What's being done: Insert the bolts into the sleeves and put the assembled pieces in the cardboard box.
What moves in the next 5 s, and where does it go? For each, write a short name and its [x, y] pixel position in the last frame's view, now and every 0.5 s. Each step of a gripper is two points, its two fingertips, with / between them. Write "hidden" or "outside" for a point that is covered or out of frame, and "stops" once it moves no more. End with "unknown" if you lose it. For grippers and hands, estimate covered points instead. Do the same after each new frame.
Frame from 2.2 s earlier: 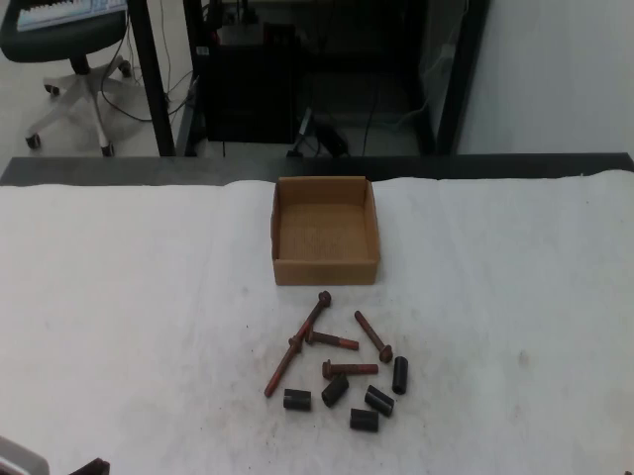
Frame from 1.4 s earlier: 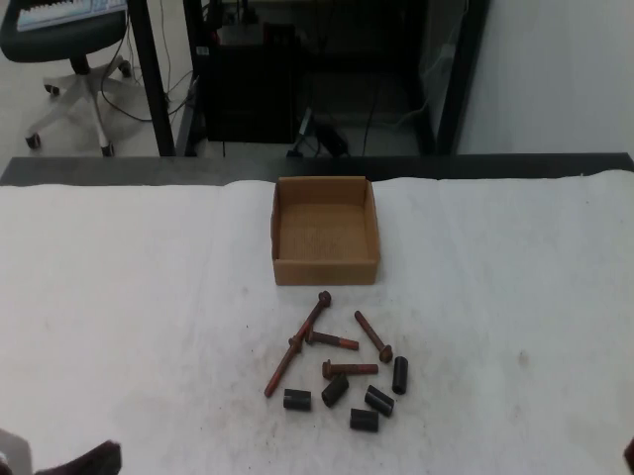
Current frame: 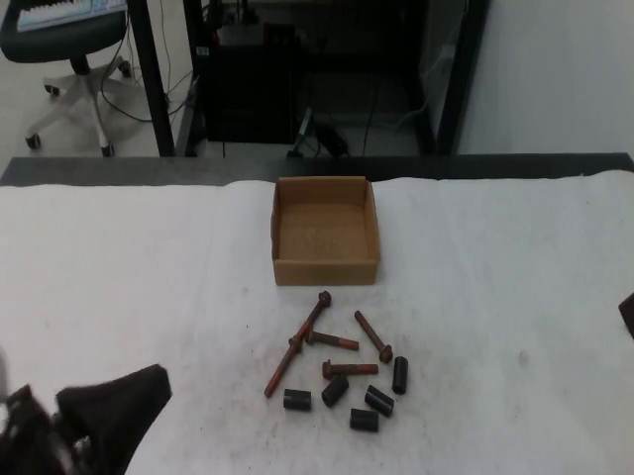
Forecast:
rusty bolt: [283, 367] [283, 367] [283, 367] [283, 367] [283, 367] [283, 367] [287, 371] [288, 371] [264, 332] [187, 215] [158, 222]
black sleeve: [297, 400] [297, 400] [297, 400] [297, 400] [297, 400] [297, 409] [297, 415] stops
left gripper: [169, 388]/[160, 368] [220, 381]/[228, 344] [273, 344]/[284, 324] [293, 361]/[293, 341] [301, 391]/[281, 373] [299, 392]/[278, 374] [299, 387]/[283, 373] [299, 377]/[288, 367] [277, 336]/[268, 324] [206, 226]/[200, 199] [172, 213]/[166, 191]
right gripper: [620, 309]/[632, 295] [556, 387]/[566, 365] [480, 244]/[482, 224] [442, 209]/[441, 190] [454, 234]/[451, 213] [458, 239]/[455, 219] [460, 239]/[457, 218] [462, 239]/[458, 216] [458, 242]/[453, 218] [415, 284]/[411, 264] [319, 410]/[320, 375]

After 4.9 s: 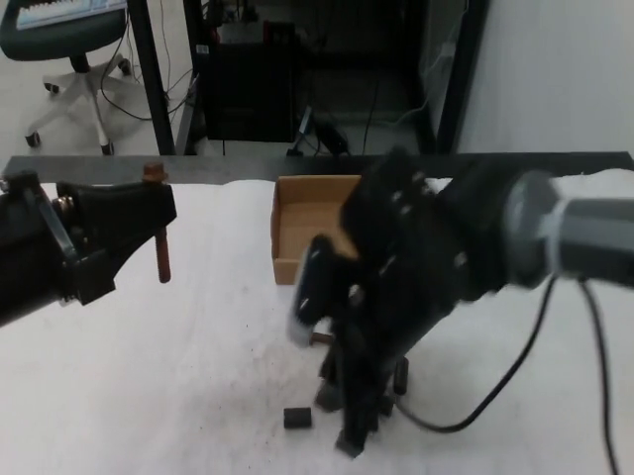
rusty bolt: [158, 223] [158, 222] [158, 221] [158, 221] [154, 122] [167, 57] [286, 208] [279, 177] [269, 145] [264, 139] [264, 142]
black sleeve: [297, 418] [297, 418] [297, 418] [297, 418] [307, 292] [313, 195] [294, 281] [288, 249] [271, 238] [285, 218] [284, 219]
left gripper: [172, 213]/[166, 191] [172, 212]/[166, 190] [172, 212]/[166, 190] [172, 212]/[166, 190] [161, 105]/[153, 88] [168, 34]/[159, 20] [293, 195]/[287, 169] [286, 166]/[278, 142] [277, 136]/[266, 113] [271, 132]/[259, 106] [272, 135]/[260, 108]
right gripper: [326, 405]/[327, 372] [293, 429]/[294, 389] [296, 440]/[296, 401] [294, 429]/[295, 407] [304, 309]/[302, 278] [311, 215]/[306, 178] [294, 300]/[292, 267] [281, 260]/[293, 230] [265, 255]/[275, 227] [278, 236]/[289, 207] [277, 237]/[288, 208]

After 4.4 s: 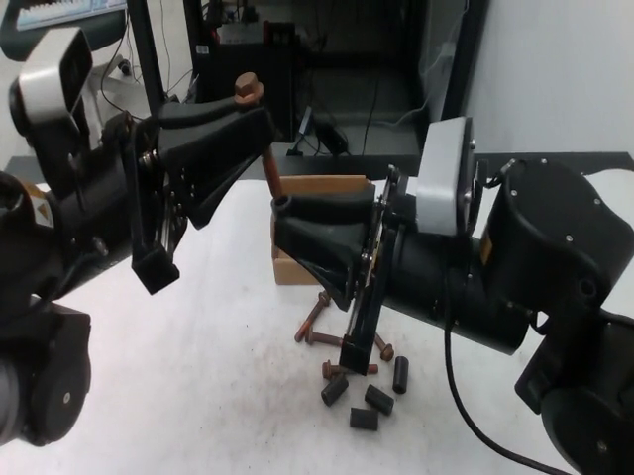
rusty bolt: [263, 139] [264, 142] [265, 144] [268, 155] [280, 186] [279, 194] [287, 236] [298, 246] [316, 213] [330, 190] [330, 210]
black sleeve: [285, 218] [284, 219] [282, 220] [283, 219] [285, 216] [282, 216] [284, 221] [294, 234] [312, 204] [327, 184] [327, 204]
left gripper: [270, 132]/[259, 106] [271, 134]/[260, 108] [272, 137]/[261, 110] [276, 150]/[265, 122] [287, 184]/[278, 151] [285, 176]/[271, 132] [273, 153]/[259, 110] [229, 105]/[212, 72] [210, 173]/[197, 145] [195, 229]/[185, 204] [197, 237]/[186, 212]
right gripper: [278, 236]/[289, 207] [277, 237]/[288, 208] [275, 238]/[287, 209] [276, 237]/[288, 208] [278, 233]/[290, 203] [275, 234]/[287, 204] [277, 238]/[288, 208] [287, 247]/[297, 221] [303, 215]/[316, 196] [316, 189]/[331, 175] [316, 188]/[331, 170]

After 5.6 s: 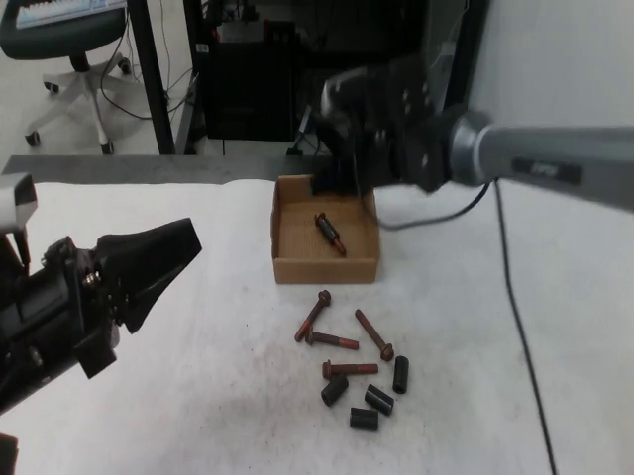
rusty bolt: [313, 316] [313, 316] [313, 316] [313, 316] [313, 316] [313, 316] [313, 316] [315, 316] [317, 317] [306, 328] [299, 166]
rusty bolt: [332, 340] [332, 340] [332, 340] [332, 340] [332, 340] [332, 340] [332, 340] [332, 340] [333, 341] [333, 357] [333, 357]
left gripper: [199, 245]/[188, 222] [251, 236]/[247, 215] [309, 258]/[330, 239] [321, 302]/[303, 293] [325, 309]/[303, 303] [327, 314]/[307, 302] [326, 328]/[304, 312] [327, 324]/[307, 310] [325, 319]/[313, 311] [315, 329]/[305, 320] [309, 166]/[297, 150]
right gripper: [315, 186]/[332, 163] [406, 132]/[405, 114] [511, 295]/[506, 249] [525, 352]/[519, 305] [525, 354]/[519, 307] [525, 354]/[519, 307] [525, 354]/[519, 307] [525, 354]/[519, 307] [525, 354]/[519, 307] [525, 354]/[519, 307] [528, 370]/[518, 313]

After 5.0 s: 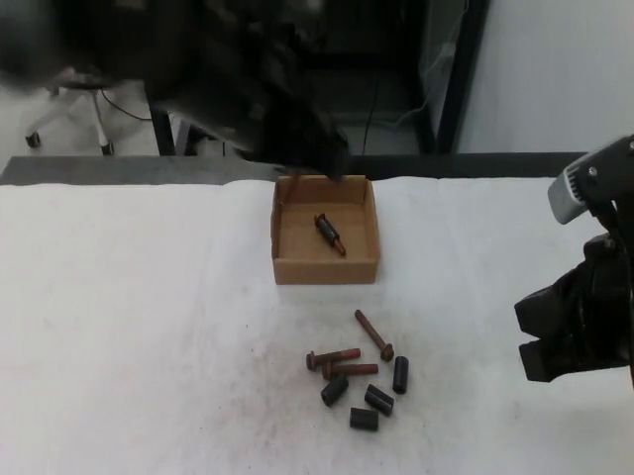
rusty bolt: [299, 166] [253, 225] [208, 283] [190, 310] stops
black sleeve: [364, 420] [364, 420] [364, 420] [364, 420] [364, 420] [364, 422] [365, 429] stops
left gripper: [309, 166]/[297, 150] [263, 220]/[252, 201] [217, 273]/[207, 251] [200, 299]/[191, 275] stops
right gripper: [528, 370]/[518, 313] [457, 368]/[451, 325] [387, 367]/[384, 337] [368, 404]/[371, 367] [363, 422]/[363, 384] [370, 439]/[366, 401] [372, 447]/[367, 411] [370, 448]/[366, 415] [367, 448]/[365, 417] [366, 446]/[364, 420] [368, 451]/[365, 419]

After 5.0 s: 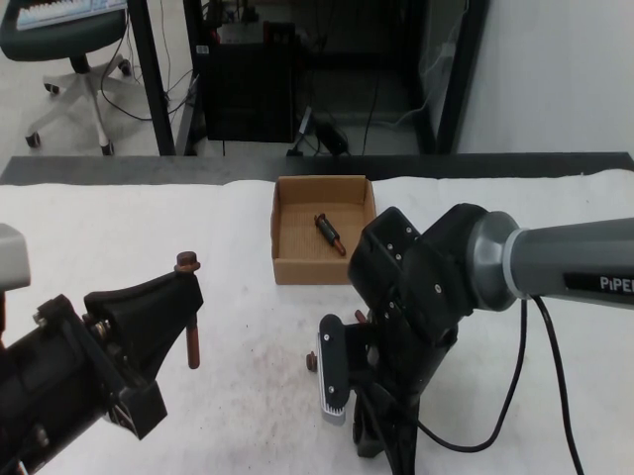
rusty bolt: [190, 310] [190, 310] [190, 308] [210, 284] [243, 247] [269, 211] [267, 184] [266, 156] [265, 140] [265, 142] [266, 145]
black sleeve: [366, 432] [366, 432] [363, 427] [346, 389] [322, 331] [301, 280] [292, 262] [284, 244] [276, 234] [271, 237] [271, 237]
left gripper: [200, 299]/[191, 275] [200, 299]/[191, 275] [200, 297]/[191, 273] [219, 274]/[210, 250] [250, 238]/[242, 212] [274, 205]/[267, 177] [273, 179]/[264, 150] [272, 154]/[260, 124] [272, 138]/[259, 108] [273, 140]/[260, 111] [274, 143]/[262, 115]
right gripper: [368, 451]/[365, 419] [368, 451]/[365, 419] [363, 443]/[360, 416] [344, 402]/[343, 378] [319, 343]/[319, 319] [296, 292]/[299, 269] [286, 276]/[293, 251] [276, 259]/[287, 232] [266, 250]/[281, 224] [261, 253]/[276, 227] [261, 253]/[276, 227]

